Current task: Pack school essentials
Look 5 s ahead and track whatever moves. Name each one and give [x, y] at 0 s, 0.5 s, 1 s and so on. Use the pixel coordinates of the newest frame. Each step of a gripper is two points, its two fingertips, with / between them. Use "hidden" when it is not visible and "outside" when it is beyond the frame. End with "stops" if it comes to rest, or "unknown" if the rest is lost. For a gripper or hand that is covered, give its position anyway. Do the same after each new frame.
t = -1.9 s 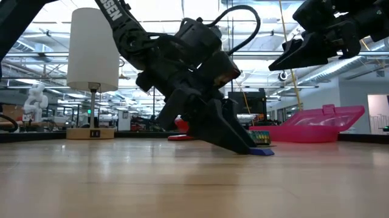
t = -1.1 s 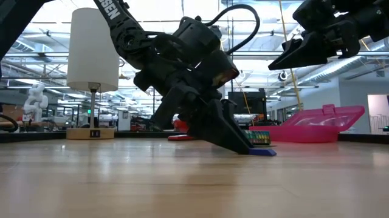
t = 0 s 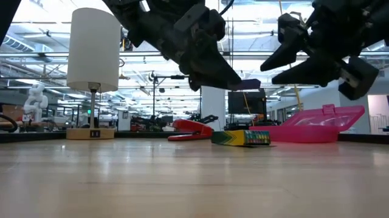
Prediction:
purple eraser: [245, 85] [250, 76] [250, 76] [250, 80] [249, 85] [249, 89] [266, 100] [269, 112] [275, 124] hidden hidden
robot's left gripper: [237, 87]/[238, 82] [243, 78]/[245, 71] [243, 78]/[245, 71] [243, 80]/[246, 70] [211, 91]/[217, 81] [209, 92]/[214, 84] [211, 90]/[217, 83] [214, 87]/[220, 80] stops
robot's right gripper: [273, 79]/[263, 68] [262, 81]/[253, 69] [260, 79]/[256, 74] [259, 77]/[257, 75] [258, 85]/[257, 84] [258, 87]/[257, 85] [271, 95]/[270, 94] [274, 107]/[273, 106] [278, 122]/[277, 121] [276, 122]/[273, 117] [275, 110]/[272, 104]

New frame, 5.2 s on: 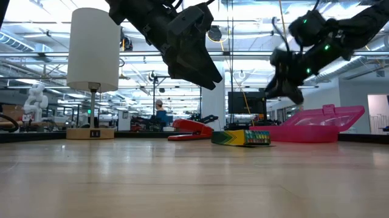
robot's left gripper: [214, 87]/[220, 80] [207, 93]/[213, 88] [209, 91]/[214, 87] [206, 86]/[212, 78] [206, 83]/[212, 74] [206, 82]/[212, 74] [206, 81]/[211, 73] stops
robot's right gripper: [267, 97]/[267, 91] [258, 78]/[259, 78] [263, 79]/[268, 82] [260, 93]/[270, 94] [256, 98]/[270, 100] [244, 111]/[263, 111] [240, 121]/[263, 120] [237, 127]/[260, 129] [237, 130]/[259, 132] [240, 134]/[261, 133] [241, 138]/[261, 133]

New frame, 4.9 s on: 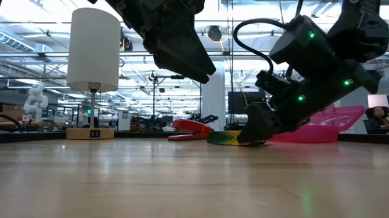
yellow and green crayon box: [236, 138] [236, 138] [235, 138] [237, 132] [246, 116] [254, 100] [275, 110] [281, 120] [284, 124] stops
robot's left gripper: [208, 80]/[213, 71] [209, 79]/[214, 71] [209, 79]/[214, 71] [209, 79]/[214, 71] [209, 79]/[214, 71] [208, 80]/[214, 71] [210, 82]/[217, 76] [212, 84]/[219, 80] [215, 89]/[220, 84] [213, 91]/[218, 89] [212, 92]/[217, 90]
robot's right gripper: [242, 138]/[261, 133] [241, 142]/[260, 137] [241, 142]/[260, 137] [242, 142]/[258, 138] [238, 125]/[252, 121] [255, 102]/[269, 97] [278, 109]/[295, 105] [284, 121]/[301, 117] [281, 118]/[299, 114] [291, 102]/[304, 105] [304, 113]/[306, 113]

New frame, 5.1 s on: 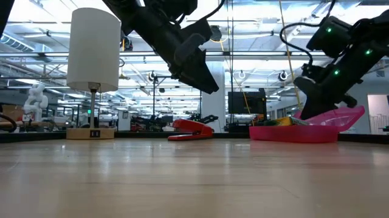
yellow and green crayon box: [285, 124] [282, 125] [279, 127] stops
robot's left gripper: [212, 92]/[217, 90] [212, 92]/[217, 90] [212, 92]/[217, 90] [212, 92]/[217, 89] [210, 76]/[216, 72] [198, 44]/[204, 36] [180, 34]/[182, 29] [181, 44]/[181, 44] [177, 51]/[177, 50] [150, 63]/[150, 63] [120, 59]/[120, 59]
robot's right gripper: [303, 115]/[303, 115] [298, 122]/[299, 122] [291, 124]/[292, 124] [287, 125]/[288, 125] [289, 106]/[289, 106] [283, 62]/[283, 62] [285, 58]/[285, 58] [289, 64]/[289, 64] [296, 61]/[296, 61] [299, 60]/[299, 60] [301, 59]/[301, 59]

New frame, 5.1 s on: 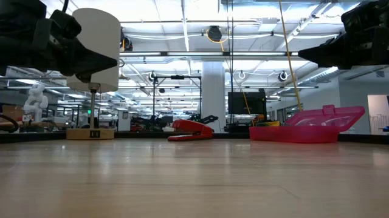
robot's left gripper: [117, 62]/[117, 62] [116, 61]/[116, 61] [115, 62]/[115, 62] [114, 61]/[114, 61] [113, 57]/[113, 56] [102, 45]/[102, 45] [90, 40]/[90, 40] [90, 49]/[90, 49] [92, 52]/[91, 51] [93, 48]/[92, 48] [93, 48]/[92, 47]
robot's right gripper: [301, 59]/[301, 59] [305, 62]/[305, 62] [312, 55]/[312, 55] [310, 58]/[310, 58] [305, 61]/[305, 61] stops

